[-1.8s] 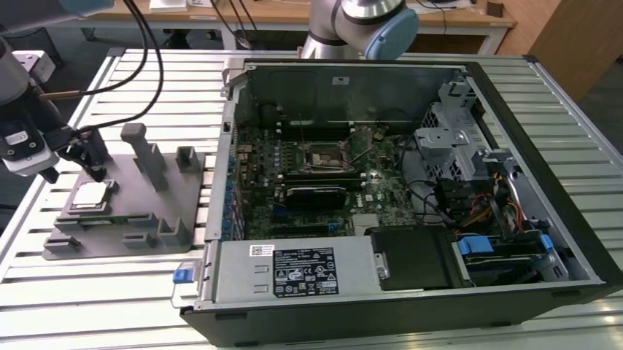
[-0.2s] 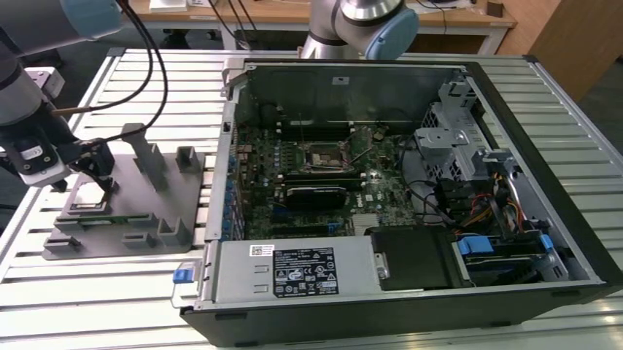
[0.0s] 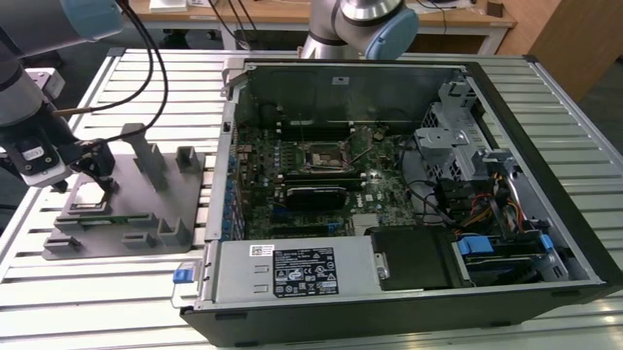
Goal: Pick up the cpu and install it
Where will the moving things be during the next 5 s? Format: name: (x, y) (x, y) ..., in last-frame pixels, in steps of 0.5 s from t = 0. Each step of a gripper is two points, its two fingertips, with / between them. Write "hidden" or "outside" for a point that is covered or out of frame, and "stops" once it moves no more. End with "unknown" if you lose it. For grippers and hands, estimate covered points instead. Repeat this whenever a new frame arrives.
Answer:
silver square CPU: (90, 194) (90, 194) (90, 194) (90, 194) (90, 194) (90, 194) (90, 194) (87, 192) (85, 189) (83, 187) (81, 184)

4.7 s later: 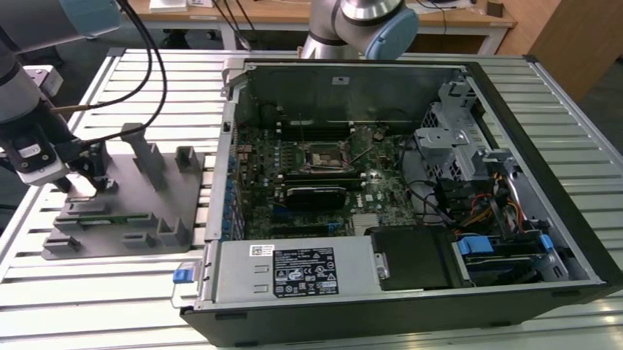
silver square CPU: (82, 186) (80, 184) (78, 182) (75, 179) (73, 177) (71, 175) (68, 172) (65, 169) (62, 166) (60, 163) (57, 160)
gripper: (105, 193)/(77, 195) (103, 191)/(75, 193) (102, 189)/(73, 191) (100, 187)/(71, 189) (98, 185)/(69, 187) (95, 181)/(65, 183) (93, 178)/(63, 180) (90, 174)/(59, 176) (87, 171)/(56, 173) (85, 169)/(54, 171) (84, 167)/(53, 169)

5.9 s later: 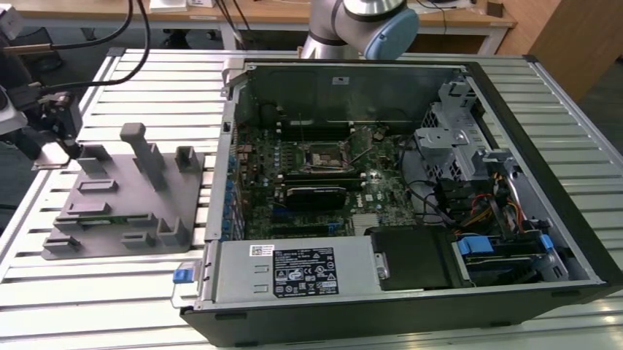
silver square CPU: (52, 156) (47, 151) (43, 146) (38, 141) (32, 134) (26, 127) (19, 118) (12, 108) (6, 98) stops
gripper: (80, 162)/(48, 163) (77, 157)/(44, 159) (74, 153)/(41, 155) (70, 147)/(36, 149) (65, 141)/(30, 143) (60, 135)/(25, 136) (54, 125)/(18, 127) (46, 114)/(9, 116) (40, 105)/(1, 107) stops

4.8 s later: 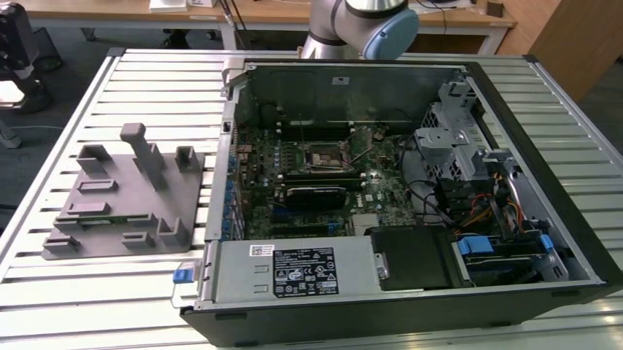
silver square CPU: (4, 94) (12, 94) (19, 94) (25, 94) (31, 94) (37, 94) (43, 95) (49, 95) (54, 95) (62, 95) (69, 95)
gripper: (41, 104)/(2, 106) (49, 105)/(10, 106) (55, 105)/(17, 106) (62, 104)/(23, 106) (68, 104)/(29, 106) (73, 104)/(35, 106) (79, 104)/(41, 106) (83, 104)/(46, 106) (88, 104)/(51, 106) (94, 105)/(56, 106) (102, 105)/(64, 107)

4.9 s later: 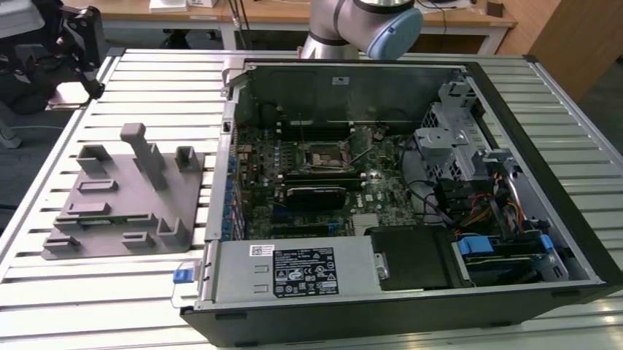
silver square CPU: (68, 95) (74, 95) (80, 95) (89, 96) (103, 96) (119, 96) (134, 96) (147, 96) (163, 97) (177, 97) (190, 97)
gripper: (101, 105)/(63, 107) (106, 105)/(69, 107) (111, 105)/(74, 107) (120, 105)/(83, 107) (134, 106)/(97, 107) (149, 106)/(112, 108) (162, 106)/(126, 108) (174, 106)/(139, 108) (187, 106)/(152, 108) (201, 106)/(166, 108) (214, 106)/(179, 108)

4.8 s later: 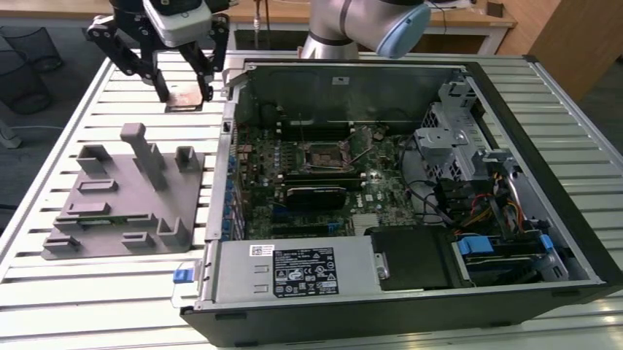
silver square CPU: (184, 97) (198, 97) (212, 96) (227, 95) (242, 94) (259, 94) (276, 94) (293, 94) (304, 95) (315, 95) (328, 95)
gripper: (209, 106)/(174, 108) (222, 106)/(187, 107) (235, 105)/(201, 106) (249, 103)/(215, 105) (263, 102)/(230, 104) (279, 101)/(246, 103) (295, 101)/(263, 103) (310, 101)/(279, 103) (323, 102)/(292, 104) (330, 103)/(299, 104) (341, 103)/(310, 104)

